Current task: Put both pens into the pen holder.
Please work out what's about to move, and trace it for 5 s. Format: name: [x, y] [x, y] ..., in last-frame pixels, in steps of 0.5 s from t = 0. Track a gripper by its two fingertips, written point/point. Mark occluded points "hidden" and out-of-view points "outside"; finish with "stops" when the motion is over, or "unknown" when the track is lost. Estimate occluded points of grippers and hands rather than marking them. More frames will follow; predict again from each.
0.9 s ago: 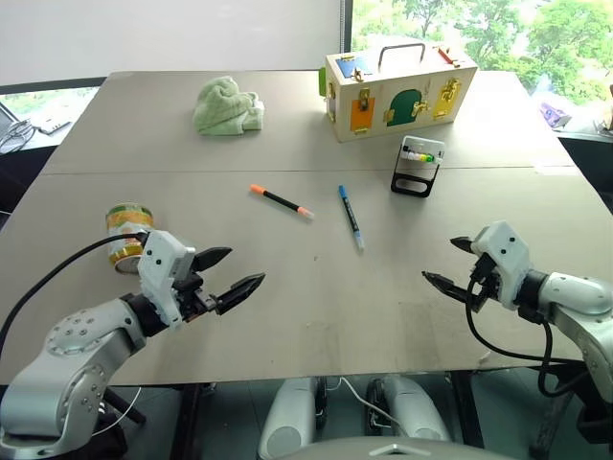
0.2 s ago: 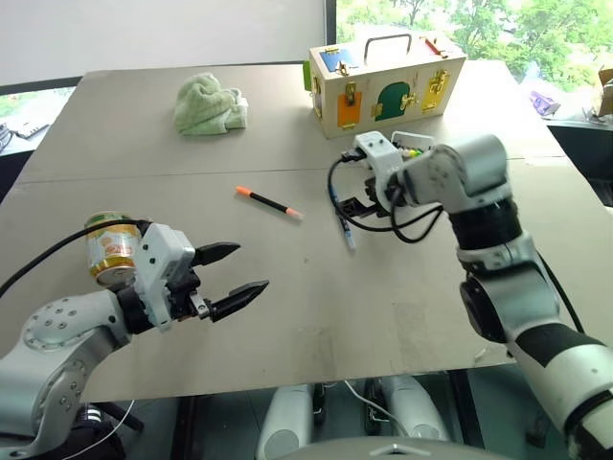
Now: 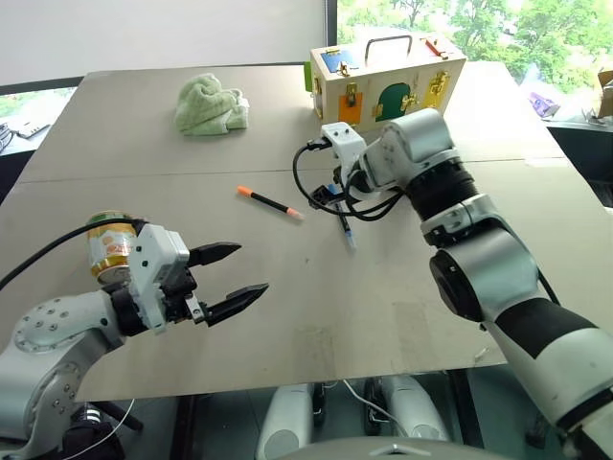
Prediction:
blue-capped pen: [342, 217] [351, 202] [360, 187] [410, 239] [420, 246] [388, 216] [400, 93] [408, 96] [412, 118] [418, 140] [423, 155]
left gripper: [241, 246]/[268, 285] [245, 241]/[274, 278] [248, 236]/[281, 271] [257, 234]/[284, 271] [258, 239]/[285, 277] [261, 240]/[289, 276] [268, 227]/[296, 264] [270, 211]/[301, 249] [273, 195]/[300, 232] [274, 184]/[294, 219] [273, 182]/[285, 216]
right gripper: [340, 180]/[310, 201] [343, 176]/[325, 190] [347, 172]/[340, 178] [391, 228]/[382, 243] [401, 232]/[394, 244] [375, 201]/[369, 209] [401, 72]/[393, 77] [413, 73]/[403, 77] [414, 111]/[399, 125] [415, 158]/[393, 187] [422, 202]/[393, 242]

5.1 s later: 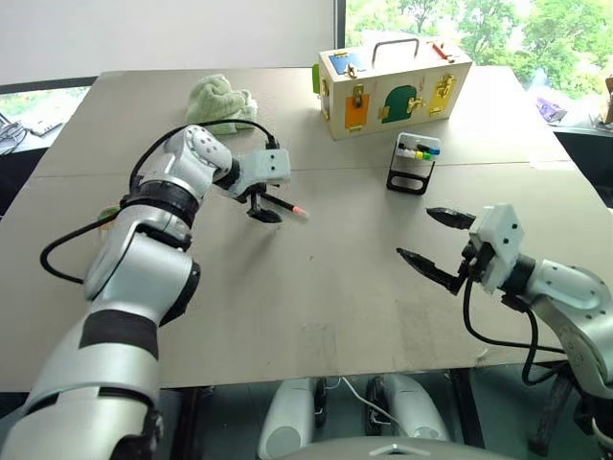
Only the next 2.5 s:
orange-capped pen: [278, 201] [272, 212] [331, 228] [347, 218] [405, 163] [432, 123]
left gripper: [272, 188]/[282, 220] [279, 204]/[283, 213] [337, 222]/[336, 230] [351, 210]/[349, 220] [337, 186]/[353, 215] [326, 173]/[351, 194]
right gripper: [426, 210]/[397, 249] [421, 213]/[384, 242] [366, 201]/[336, 213] [352, 204]/[345, 214] [408, 154]/[402, 163] [433, 114]/[423, 118]

